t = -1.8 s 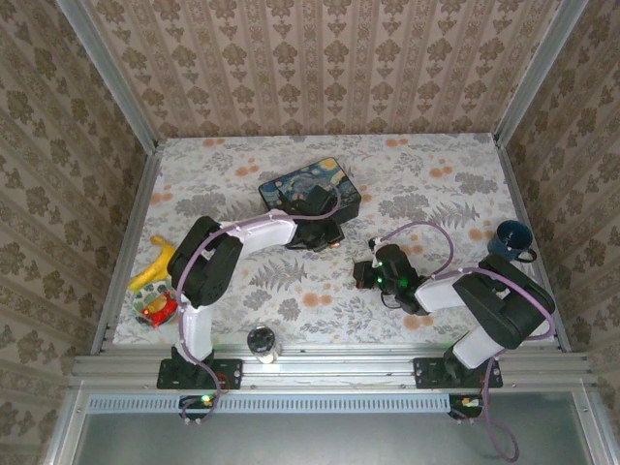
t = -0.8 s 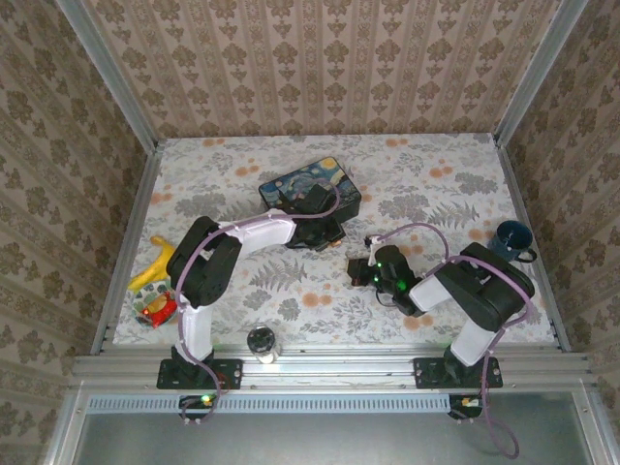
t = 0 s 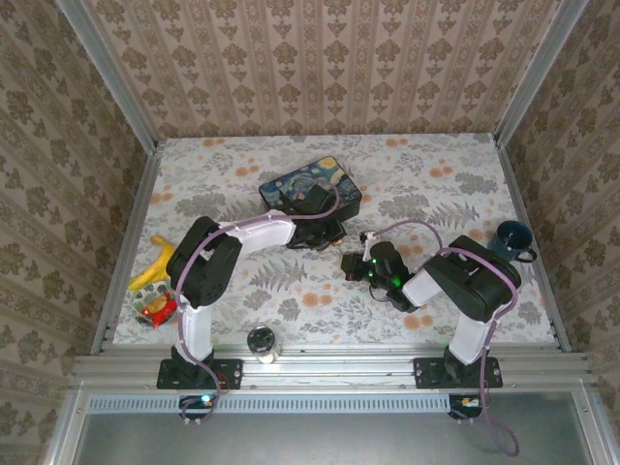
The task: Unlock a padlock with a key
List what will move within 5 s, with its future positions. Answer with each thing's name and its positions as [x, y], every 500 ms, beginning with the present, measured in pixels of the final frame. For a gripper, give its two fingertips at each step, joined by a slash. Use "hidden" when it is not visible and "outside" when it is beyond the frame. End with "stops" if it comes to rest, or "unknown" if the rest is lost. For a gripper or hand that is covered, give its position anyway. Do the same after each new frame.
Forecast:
robot's right gripper: [343, 256]/[344, 256] [343, 255]/[343, 255] [343, 255]/[344, 255] [342, 255]/[343, 255] [346, 251]/[346, 251] [348, 250]/[348, 250] [346, 248]/[346, 248] stops

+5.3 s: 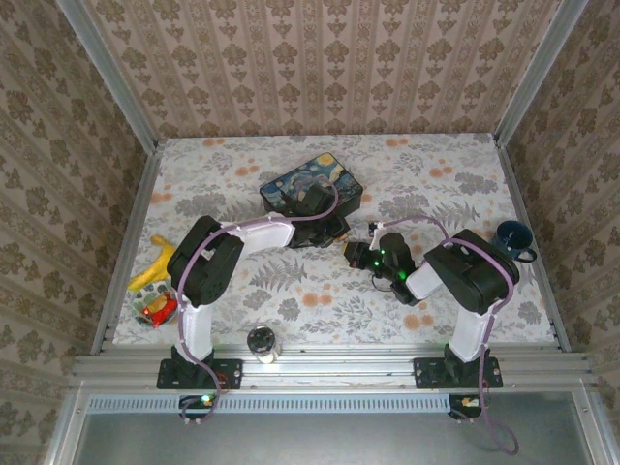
robot's right gripper: [346, 244]/[346, 244] [345, 244]/[346, 244] [345, 243]/[345, 243] [344, 242]/[345, 242] [343, 242]/[344, 242] [343, 242]/[344, 242] [339, 241]/[346, 241] [345, 244]/[356, 245] [364, 242]/[371, 243] [355, 241]/[361, 243] [353, 233]/[358, 235]

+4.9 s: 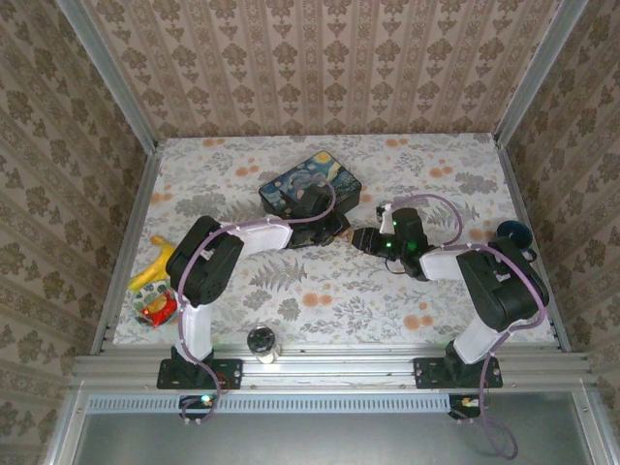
small silver key: [351, 238] [351, 238] [351, 238] [351, 238] [351, 238] [351, 237] [352, 235] [353, 234] [349, 237] [341, 245] [339, 248]
robot's left gripper: [344, 231]/[350, 226] [344, 231]/[350, 226] [344, 231]/[350, 226] [345, 231]/[350, 226] [344, 231]/[350, 226] [344, 230]/[350, 226] [345, 230]/[350, 225] [348, 228]/[349, 227] [347, 228]/[347, 228] [336, 237]/[336, 237] [335, 238]/[336, 238]
robot's right gripper: [353, 234]/[358, 235] [353, 235]/[357, 237] [351, 235]/[354, 236] [352, 235]/[352, 235] [351, 235]/[352, 235] [352, 234]/[352, 234] [353, 228]/[354, 229] [353, 219]/[353, 219] [359, 214]/[360, 214] [358, 241]/[362, 241] [350, 253]/[354, 252]

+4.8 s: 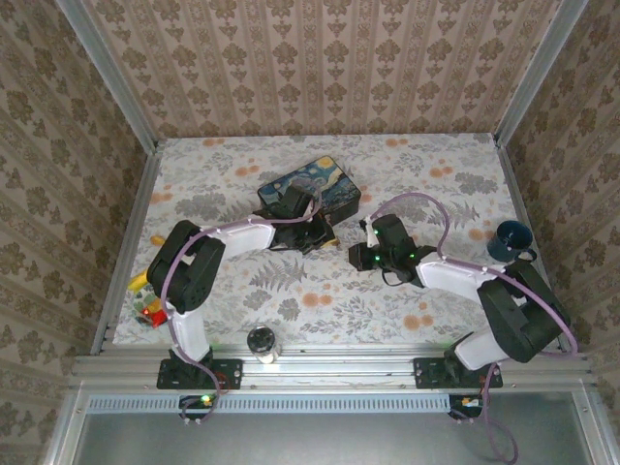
robot's right gripper: [352, 251]/[356, 250] [345, 253]/[348, 253] [338, 250]/[340, 250] [336, 246]/[339, 246] [339, 246]/[343, 245] [349, 239]/[355, 238] [342, 242]/[351, 239] [337, 242]/[347, 238] stops

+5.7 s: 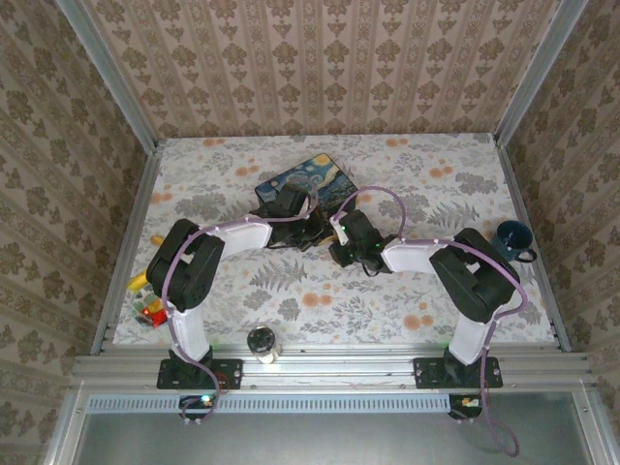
robot's right gripper: [335, 246]/[341, 243] [334, 247]/[336, 246] [333, 248]/[334, 247] [336, 245]/[340, 243] [347, 239]/[357, 236] [350, 242]/[360, 239] [338, 253]/[348, 248] [335, 252]/[348, 245] [334, 251]/[345, 245] [331, 247]/[339, 242] [334, 245]/[337, 243]

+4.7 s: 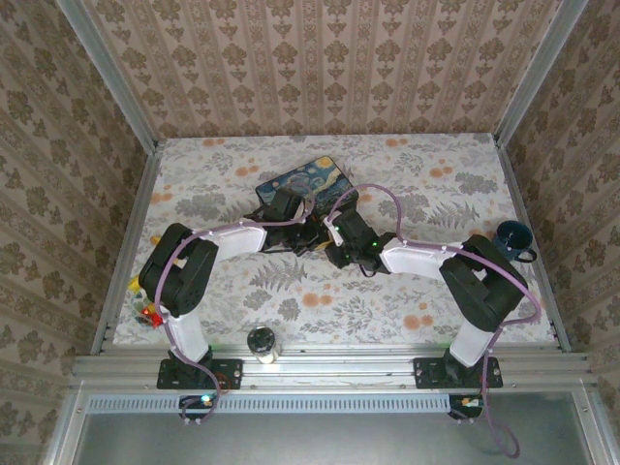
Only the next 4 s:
robot's left gripper: [331, 240]/[331, 240] [331, 239]/[331, 239] [330, 240]/[334, 237] [328, 243]/[336, 235] [301, 252]/[327, 236] [280, 228]/[308, 213] [255, 222]/[284, 207] [237, 220]/[267, 205] [241, 219]/[270, 204]
robot's right gripper: [332, 247]/[338, 243] [335, 244]/[337, 243] [337, 243]/[345, 241] [342, 240]/[351, 238] [342, 238]/[353, 236] [342, 237]/[352, 235] [339, 233]/[351, 230] [332, 236]/[347, 229] [325, 241]/[341, 231]

